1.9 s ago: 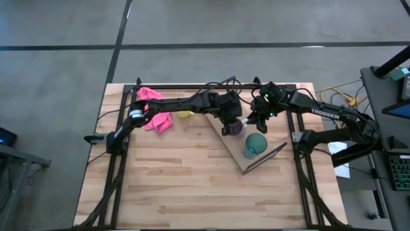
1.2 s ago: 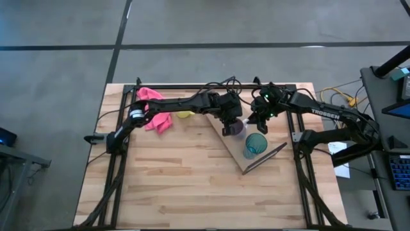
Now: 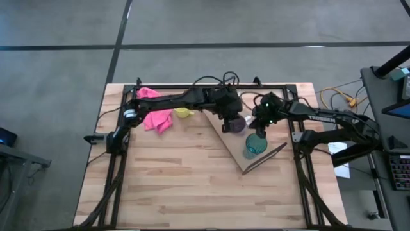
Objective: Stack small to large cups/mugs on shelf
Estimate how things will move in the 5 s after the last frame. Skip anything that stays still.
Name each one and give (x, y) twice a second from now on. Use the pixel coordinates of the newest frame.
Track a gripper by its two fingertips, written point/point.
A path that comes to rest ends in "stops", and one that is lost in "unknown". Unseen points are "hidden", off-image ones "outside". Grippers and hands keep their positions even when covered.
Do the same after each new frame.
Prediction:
robot's left gripper: (240, 114)/(240, 115) (237, 117)/(237, 117) (236, 118)/(236, 118) (236, 119)/(236, 119) (237, 118)/(237, 120) (240, 117)/(241, 119) (243, 115)/(243, 117) (242, 103)/(242, 106) (201, 104)/(202, 107) (183, 107)/(185, 109) (184, 107)/(184, 110)
robot's right gripper: (248, 127)/(248, 126) (247, 125)/(247, 123) (248, 117)/(249, 116) (251, 108)/(251, 106) (252, 103)/(253, 102) (254, 99)/(254, 98) stops

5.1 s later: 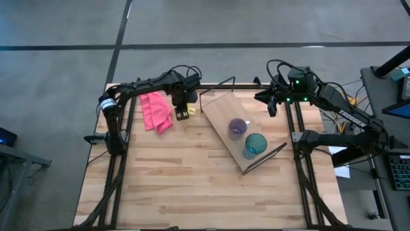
yellow mug: (183, 108) (183, 108) (183, 108) (185, 107) (198, 103) (211, 102) (217, 103) (219, 106) stops
robot's left gripper: (184, 107)/(184, 109) (183, 110)/(183, 112) (185, 111)/(185, 111) (183, 111)/(183, 111) (193, 108)/(193, 108) (208, 104)/(208, 104) (220, 105)/(220, 105) (221, 111)/(221, 111) stops

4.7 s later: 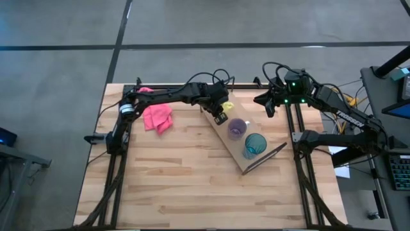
robot's left gripper: (223, 110)/(223, 110) (223, 110)/(223, 110) (224, 108)/(225, 110) (229, 104)/(231, 107) (225, 108)/(227, 110) (219, 109)/(221, 112) (214, 111)/(215, 111) (215, 113)/(215, 113) (221, 113)/(221, 113) (226, 111)/(226, 111) (219, 113)/(219, 113)

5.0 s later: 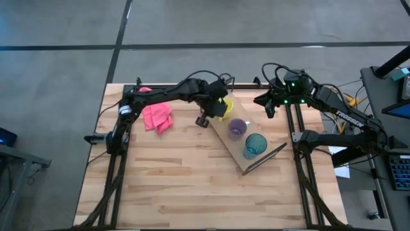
robot's left gripper: (219, 113)/(219, 113) (222, 116)/(222, 116) (219, 117)/(219, 117) (205, 104)/(205, 104) (191, 91)/(191, 91) (190, 89)/(190, 89) (188, 86)/(188, 86) (180, 90)/(180, 90) (167, 98)/(167, 98) (156, 110)/(156, 110) (156, 116)/(156, 116)
robot's right gripper: (254, 101)/(254, 100) (254, 101)/(254, 100) (259, 103)/(260, 102) (277, 110)/(277, 108) (287, 99)/(287, 98) (274, 105)/(274, 103) (271, 110)/(271, 108) (268, 126)/(267, 124) (267, 128)/(266, 126) (267, 132)/(266, 131) (267, 132)/(266, 131)

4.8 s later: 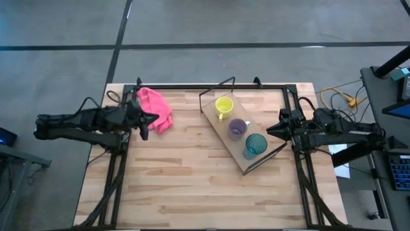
robot's left gripper: (158, 114)/(158, 114) (145, 114)/(145, 114) (148, 116)/(148, 116) (155, 122)/(155, 122) (159, 128)/(159, 128) (160, 132)/(160, 132) stops
robot's right gripper: (267, 132)/(266, 131) (271, 131)/(270, 129) (278, 131)/(277, 129) (274, 135)/(272, 133) (271, 137)/(269, 135) (268, 138)/(267, 136) (264, 141)/(263, 140) stops

